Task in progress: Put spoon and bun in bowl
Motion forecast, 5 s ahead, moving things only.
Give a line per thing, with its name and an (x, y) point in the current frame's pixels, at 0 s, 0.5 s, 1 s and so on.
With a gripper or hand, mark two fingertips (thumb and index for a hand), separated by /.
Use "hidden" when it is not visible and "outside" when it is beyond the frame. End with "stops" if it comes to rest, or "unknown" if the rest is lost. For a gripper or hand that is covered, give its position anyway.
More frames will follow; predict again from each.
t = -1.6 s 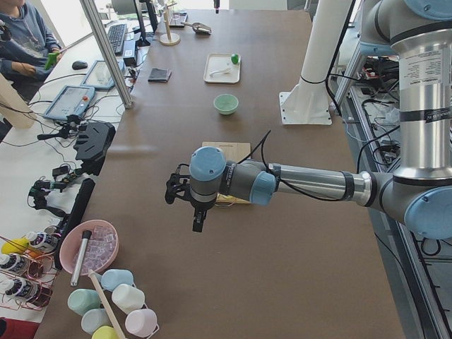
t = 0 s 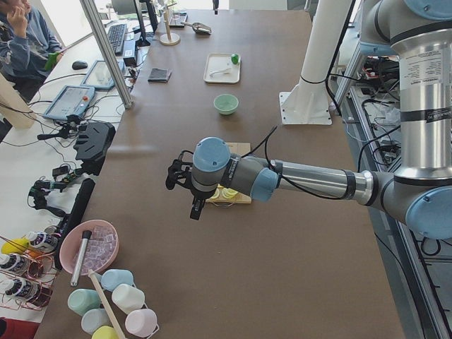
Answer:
white spoon: (222, 71) (222, 71) (222, 71) (222, 71) (222, 71) (219, 71) (216, 72) (218, 78) (221, 86) (222, 92) (220, 96)
left gripper: (194, 219)/(195, 215) (195, 221)/(195, 217) (195, 222)/(196, 218) (196, 223)/(196, 220) (197, 226)/(197, 222) (200, 217)/(200, 213) (203, 204)/(204, 200) (208, 186)/(209, 181) (213, 170)/(213, 165) (215, 162)/(215, 157) (217, 154)/(217, 149)
right gripper: (216, 14)/(216, 13) (215, 39)/(215, 37) (216, 62)/(216, 60) (220, 72)/(220, 70) (221, 73)/(221, 71) (219, 73)/(219, 71) (215, 74)/(215, 72) (216, 80)/(216, 78) (219, 87)/(219, 85) (221, 93)/(221, 91) (219, 94)/(219, 92)
hand on the left: (23, 14)/(19, 6) (22, 14)/(17, 6) (40, 30)/(39, 25) (74, 60)/(81, 61) (79, 61)/(86, 62) stops

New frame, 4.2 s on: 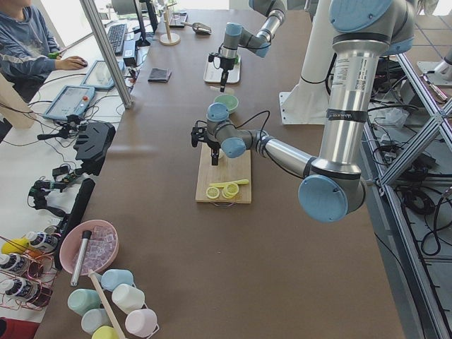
white spoon: (223, 90) (221, 94) (221, 97) (221, 99) (221, 101) hidden hidden hidden (221, 101) stops
white bun: (218, 153) (218, 153) (218, 140) (219, 119) (219, 104) hidden hidden hidden (225, 108) stops
left gripper: (215, 165)/(215, 160) (216, 159)/(216, 154) (218, 143)/(218, 139) (219, 121)/(219, 116) (220, 107)/(220, 103) (220, 114)/(220, 110) (215, 144)/(216, 140) (209, 188)/(209, 184) (202, 232)/(203, 227) (200, 251)/(201, 247) (201, 250)/(202, 246)
right gripper: (222, 92)/(222, 90) (220, 95)/(220, 93) (217, 87)/(217, 85) (212, 71)/(212, 69) (208, 58)/(208, 56) (208, 50)/(208, 48) (208, 41)/(208, 39) (210, 32)/(210, 30) (211, 23)/(211, 21) (211, 18)/(211, 16) (211, 18)/(211, 16)

